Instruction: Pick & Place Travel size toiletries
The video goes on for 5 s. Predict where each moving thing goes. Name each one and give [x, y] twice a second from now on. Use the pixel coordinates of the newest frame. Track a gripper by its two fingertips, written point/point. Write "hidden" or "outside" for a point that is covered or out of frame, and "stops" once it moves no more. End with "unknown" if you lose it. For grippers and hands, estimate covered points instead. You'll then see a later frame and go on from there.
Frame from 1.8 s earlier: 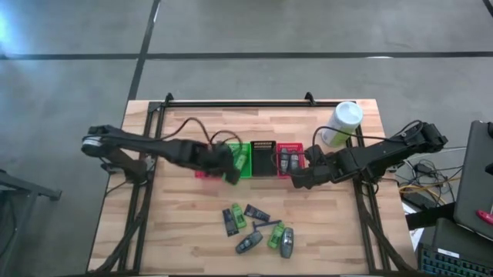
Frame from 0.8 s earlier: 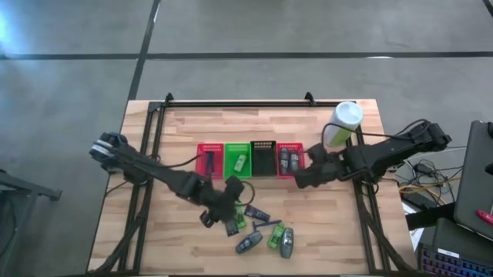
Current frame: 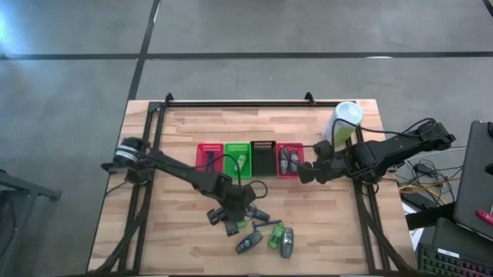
small green bottle: [239, 215] [239, 215] [240, 215] [241, 215] [240, 215] [242, 198] [242, 177] [234, 162] stops
robot's left gripper: [245, 212]/[234, 219] [246, 209]/[235, 216] [244, 211]/[237, 216] [243, 211]/[236, 216] [243, 209]/[235, 217] [243, 204]/[238, 211] [237, 174]/[239, 182] [234, 160]/[240, 165] [229, 153]/[239, 157] [228, 190]/[226, 202] [219, 216]/[213, 227]
robot's right gripper: [298, 170]/[312, 164] [298, 170]/[313, 165] [298, 169]/[313, 164] [298, 169]/[313, 165] [298, 168]/[313, 164] [298, 169]/[313, 163] [298, 167]/[313, 162] [298, 166]/[312, 160] [298, 165]/[312, 159] [293, 173]/[306, 164] [285, 187]/[296, 177]

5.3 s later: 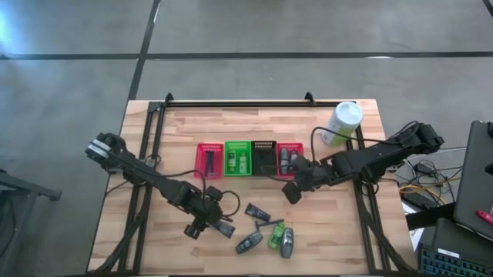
dark toiletry tube: [222, 227] [222, 227] [222, 227] [223, 227] [224, 228] [224, 229] [224, 229] [224, 228] [226, 220] [228, 210] [240, 178]
robot's left gripper: [217, 216]/[211, 227] [218, 217]/[212, 228] [218, 218]/[212, 228] [216, 219]/[211, 226] [219, 219]/[213, 228] [220, 221]/[215, 228] [219, 221]/[214, 228] [219, 220]/[214, 228] [218, 222]/[214, 228] [222, 212]/[219, 219] [231, 174]/[231, 182]
robot's right gripper: [282, 191]/[294, 180] [282, 191]/[293, 180] [282, 191]/[293, 179] [282, 191]/[293, 179] [282, 190]/[293, 180] [281, 190]/[293, 180] [281, 190]/[293, 180] [281, 190]/[293, 180] [281, 190]/[293, 180] [270, 191]/[279, 181] [263, 185]/[272, 177]

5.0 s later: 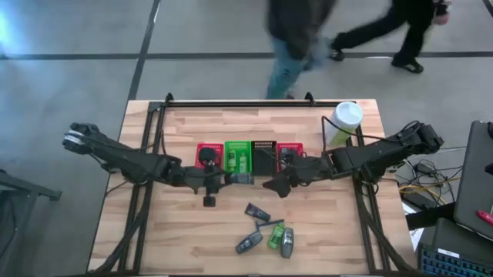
dark toiletry tube: [240, 178] [246, 177] [251, 175] [252, 175] [254, 171] [261, 162] [266, 157] [263, 161] hidden hidden hidden
robot's left gripper: [231, 174]/[231, 182] [241, 172]/[241, 180] [244, 170]/[244, 178] [245, 169]/[245, 177] [244, 170]/[245, 181] [228, 163]/[230, 175] [216, 160]/[220, 173] [215, 161]/[218, 173] stops
robot's right gripper: [263, 185]/[272, 177] [262, 181]/[270, 174] [263, 177]/[268, 173] [262, 175]/[264, 173] [263, 173]/[263, 173] [271, 162]/[271, 162] [267, 166]/[267, 166] [267, 156]/[267, 156] [259, 161]/[259, 161] [258, 157]/[259, 156] [253, 164]/[259, 156]

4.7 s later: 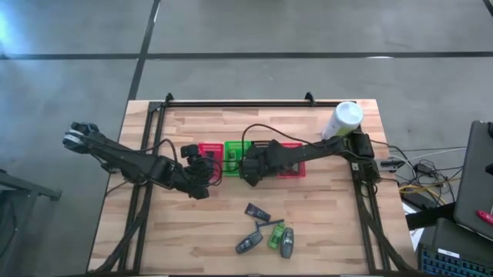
dark toiletry tube: [257, 212] [257, 212] [257, 212] [257, 212] hidden hidden hidden [259, 162] stops
robot's left gripper: [211, 161]/[214, 174] [215, 167]/[218, 180] [216, 169]/[218, 182] [216, 170]/[217, 183] [215, 171]/[216, 183] [214, 168]/[216, 181] [208, 157]/[211, 170] [207, 159]/[210, 172] stops
robot's right gripper: [257, 162]/[260, 158] [258, 172]/[265, 162] [261, 215]/[264, 203] [260, 223]/[264, 210] [262, 219]/[265, 210] [264, 198]/[268, 194] [257, 166]/[264, 165] [256, 175]/[268, 168] [276, 232]/[276, 216] [268, 234]/[268, 223] [267, 232]/[267, 222]

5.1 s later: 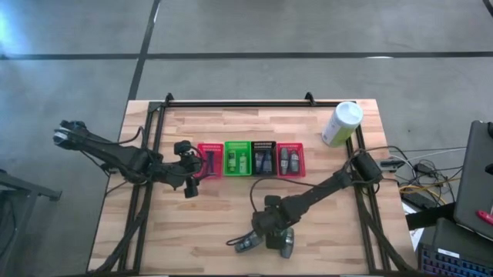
blue disposable razor: hidden hidden hidden [267, 224] [268, 224] [269, 224] [269, 223] [259, 193] [244, 153] [231, 147] [226, 151]
robot's left gripper: [207, 161]/[209, 174] [207, 161]/[210, 174] [207, 161]/[209, 174] [207, 161]/[209, 174] [207, 161]/[209, 174] [206, 162]/[209, 174] [206, 162]/[209, 174] [210, 163]/[213, 176] [212, 151]/[214, 161] [215, 147]/[214, 158] [223, 143]/[222, 156]
robot's right gripper: [268, 231]/[268, 222] [268, 229]/[268, 218] [269, 230]/[268, 221] [267, 230]/[266, 222] [274, 228]/[273, 218] [277, 227]/[276, 220] [276, 224]/[276, 223] [265, 202]/[266, 202] [240, 158]/[240, 158] [228, 158]/[229, 157] [228, 161]/[228, 161]

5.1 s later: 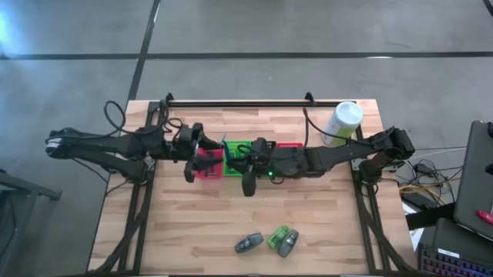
blue disposable razor: [226, 151] [226, 151] [226, 152] [225, 151] [217, 148] [204, 147] [207, 160] stops
robot's left gripper: [224, 145]/[222, 158] [234, 149]/[231, 160] [232, 152]/[231, 157] [232, 153]/[231, 155] [217, 140]/[218, 141] [205, 147]/[207, 147] [208, 157]/[210, 158] [207, 155]/[213, 157] [213, 160]/[214, 169] [210, 171]/[211, 179] [210, 171]/[211, 179]
robot's right gripper: [228, 162]/[228, 161] [228, 162]/[229, 161] [228, 162]/[229, 161] [228, 163]/[230, 158] [239, 169]/[249, 158] [246, 159]/[260, 150] [247, 159]/[259, 150] [247, 160]/[260, 150] [262, 202]/[264, 184] [267, 242]/[259, 222] [259, 250]/[252, 230]

